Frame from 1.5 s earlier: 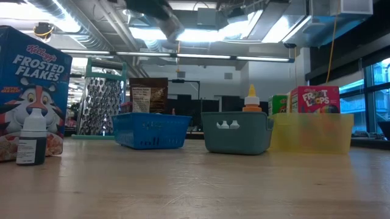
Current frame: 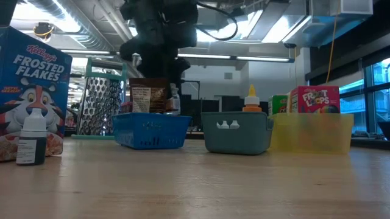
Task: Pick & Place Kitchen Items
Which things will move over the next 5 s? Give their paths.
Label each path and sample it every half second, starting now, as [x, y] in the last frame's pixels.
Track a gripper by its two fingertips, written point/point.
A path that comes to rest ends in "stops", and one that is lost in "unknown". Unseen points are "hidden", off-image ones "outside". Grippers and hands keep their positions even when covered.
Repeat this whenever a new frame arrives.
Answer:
small white-capped dropper bottle: [173, 101] [173, 111] [174, 121] [174, 128] hidden hidden hidden hidden hidden hidden hidden
robot's left gripper: [178, 97]/[169, 96] [178, 97]/[168, 96] [176, 115]/[166, 115] [179, 118]/[167, 118] [189, 96]/[177, 100] [173, 18]/[161, 17] outside outside outside outside outside

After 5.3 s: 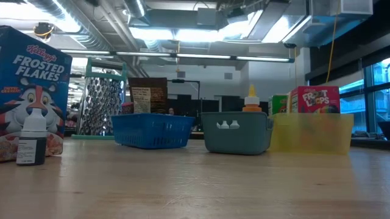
robot's left gripper: [99, 4]/outside [52, 38]/[60, 20] [29, 41]/[49, 26] [15, 39]/[48, 26] [9, 38]/[49, 25] [9, 45]/[51, 32] [9, 59]/[46, 50] [11, 59]/[49, 50] [17, 62]/[50, 55] [13, 68]/[47, 62] [18, 67]/[42, 63]

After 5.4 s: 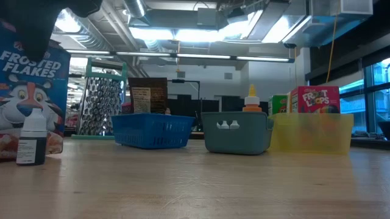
blue Frosted Flakes cereal box: [26, 95] [35, 58] [93, 14] [113, 6] [122, 1] [138, 1] [150, 1] [151, 0] [158, 0] [204, 0] [275, 0]
robot's left gripper: [22, 66]/[35, 62] [23, 39]/[30, 33] [78, 2]/outside outside outside outside outside outside outside outside outside

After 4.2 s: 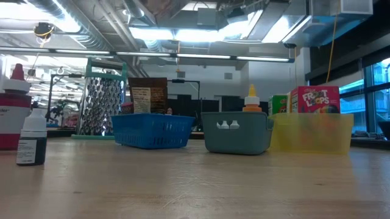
blue Frosted Flakes cereal box: [161, 0] [233, 0] [304, 0] [362, 3] [369, 20] [352, 47] [325, 70] [316, 75] [308, 88] [302, 100] [297, 106]
robot's right gripper: outside outside outside outside outside [348, 27]/[340, 35] [312, 50]/[309, 53] [309, 58]/[307, 60] [297, 69]/[296, 70] [290, 86]/[290, 85] [285, 91]/[286, 90]

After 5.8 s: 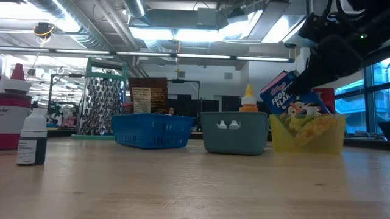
blue Frosted Flakes cereal box: [298, 108] [300, 106] [301, 105] [302, 106] [302, 107] [303, 107] [307, 110] [310, 112] [311, 112] [314, 113] [318, 116]
robot's right gripper: [287, 93]/[287, 92] [289, 84]/[289, 85] [293, 73]/[292, 75] [292, 40]/[290, 46] [280, 52]/[280, 54] [278, 65]/[278, 65] [293, 77]/[293, 77] [298, 72]/[298, 73] [308, 67]/[308, 67] [320, 74]/[320, 74] [343, 81]/[342, 81]

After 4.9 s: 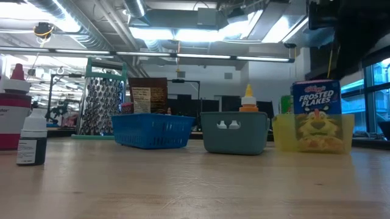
robot's left gripper: outside outside outside outside outside outside outside [54, 2]/outside [19, 10]/outside [13, 54]/outside outside
robot's right gripper: [337, 80]/[337, 80] [347, 82]/[347, 82] [344, 80]/[344, 81] [346, 80]/[346, 80] [363, 21]/[362, 23] outside outside/[244, 2] outside stops

